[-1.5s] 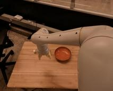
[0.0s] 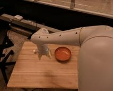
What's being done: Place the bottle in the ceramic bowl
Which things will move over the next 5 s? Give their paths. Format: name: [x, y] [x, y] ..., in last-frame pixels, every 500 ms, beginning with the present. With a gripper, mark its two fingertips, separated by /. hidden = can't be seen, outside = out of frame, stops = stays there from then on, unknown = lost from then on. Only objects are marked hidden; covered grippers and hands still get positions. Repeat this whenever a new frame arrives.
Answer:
small plastic bottle with white cap: [42, 51] [42, 51] [42, 51] [42, 51] [42, 51] [42, 51] [42, 51] [42, 51] [43, 51] [45, 50] [52, 50]
robot's right gripper: [40, 60]/[51, 59] [40, 60]/[51, 58] [40, 59]/[51, 58] [42, 55]/[51, 52] [42, 53]/[49, 47] [42, 51]/[46, 45] [42, 52]/[46, 46] [42, 55]/[46, 49] [42, 55]/[45, 51] [45, 51]/[45, 51] [52, 50]/[52, 50]

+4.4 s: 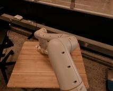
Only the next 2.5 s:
small plastic bottle with white cap: [43, 50] [50, 50] [58, 50] [61, 50] [62, 51] [63, 52]
robot's right gripper: [44, 52]/[45, 51] [50, 50]/[51, 49] [59, 51]/[59, 51] [60, 53]/[64, 51] [57, 54]/[66, 50] [57, 54]/[66, 50]

